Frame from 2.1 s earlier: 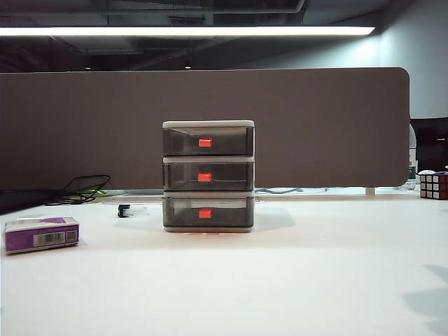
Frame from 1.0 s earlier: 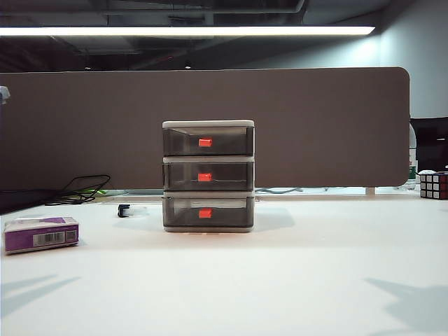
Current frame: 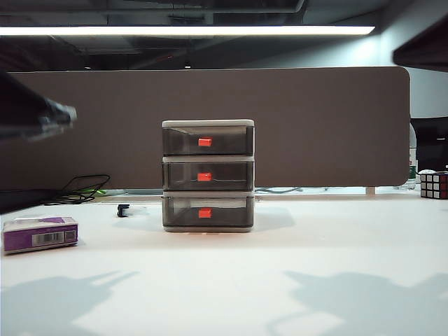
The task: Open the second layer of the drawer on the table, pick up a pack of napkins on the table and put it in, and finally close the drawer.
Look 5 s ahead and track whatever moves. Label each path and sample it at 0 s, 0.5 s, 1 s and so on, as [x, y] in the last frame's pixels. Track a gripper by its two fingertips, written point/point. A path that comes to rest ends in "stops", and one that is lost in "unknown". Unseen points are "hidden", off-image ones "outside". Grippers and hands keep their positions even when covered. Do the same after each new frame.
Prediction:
robot's left gripper: [58, 123]/[65, 118] [132, 154]/[140, 150] [183, 149]/[191, 145] [193, 172]/[223, 166] [189, 183]/[221, 181] [196, 178]/[228, 176] [190, 177]/[221, 176] [197, 178]/[214, 178] [198, 178]/[213, 178] [203, 178]/[208, 178] [205, 177]/[207, 177]
robot's right gripper: [399, 47]/[399, 47] [317, 70]/[317, 70] [272, 95]/[272, 95] [254, 111]/[254, 111] [248, 126]/[248, 126] [236, 130]/[236, 130] [236, 132]/[236, 132] [237, 134]/[237, 134] [237, 135]/[237, 135] [237, 134]/[237, 134] [233, 125]/[233, 125]

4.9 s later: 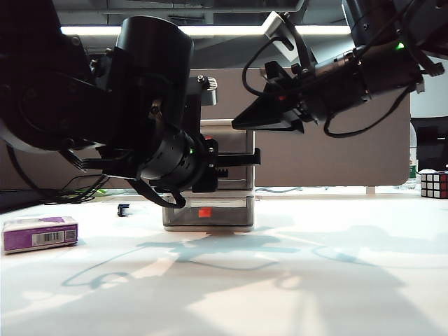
purple napkin pack: [41, 234] [41, 234] [41, 234] [41, 234] [41, 234] [41, 234] [41, 234] [41, 234] [41, 234] [42, 233] [61, 212]
translucent second drawer with red handle: [208, 176] [208, 176] [207, 177] [202, 180] stops
robot's left gripper: [205, 177]/[207, 177] [205, 177]/[207, 177] [204, 181]/[206, 181] [191, 189]/[194, 189] [170, 199]/[196, 199] [39, 136]/[58, 139] outside/[20, 165] [39, 200]/[63, 209] [39, 227]/[55, 239] [41, 237]/[54, 246] [53, 208]/[63, 212]
robot's right gripper: [235, 123]/[235, 123] [227, 133]/[227, 133] [225, 139]/[225, 139] [225, 139]/[225, 139] [226, 140]/[226, 140] [224, 140]/[224, 140] [222, 139]/[222, 139] [221, 146]/[221, 146] [222, 149]/[222, 149] [222, 152]/[222, 152] [223, 153]/[223, 153]

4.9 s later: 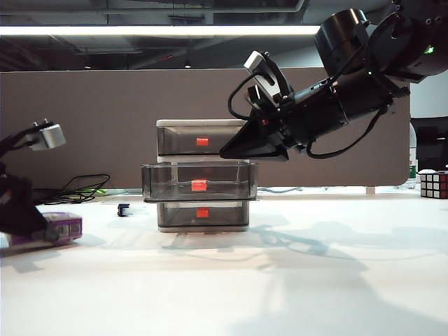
purple napkin pack: [44, 230] [124, 147] [178, 141] [205, 177] [206, 181] [200, 180] [202, 177] [205, 175] stops
robot's left gripper: [45, 233]/[55, 239] [125, 121]/[133, 125] [192, 140]/[200, 144] [199, 156]/[213, 165] [163, 94]/[170, 93] [165, 176]/[165, 175] [189, 172]/[190, 172] [195, 167]/[196, 167] [148, 101]/[150, 101] [31, 82]/[32, 81] outside/[1, 76]
robot's right gripper: [223, 153]/[223, 153] [223, 153]/[223, 153] [227, 143]/[227, 143] [237, 135]/[237, 135] [230, 117]/[230, 117] [213, 99]/[213, 99] [208, 117]/[208, 117] [209, 118]/[209, 118] [240, 43]/[240, 43] [329, 63]/[329, 63] [408, 101]/[408, 101]

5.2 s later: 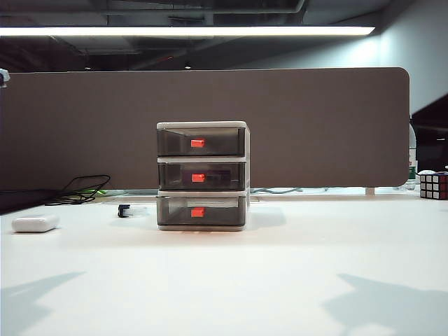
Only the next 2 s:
robot's right gripper: [423, 109]/[423, 109] outside outside outside outside

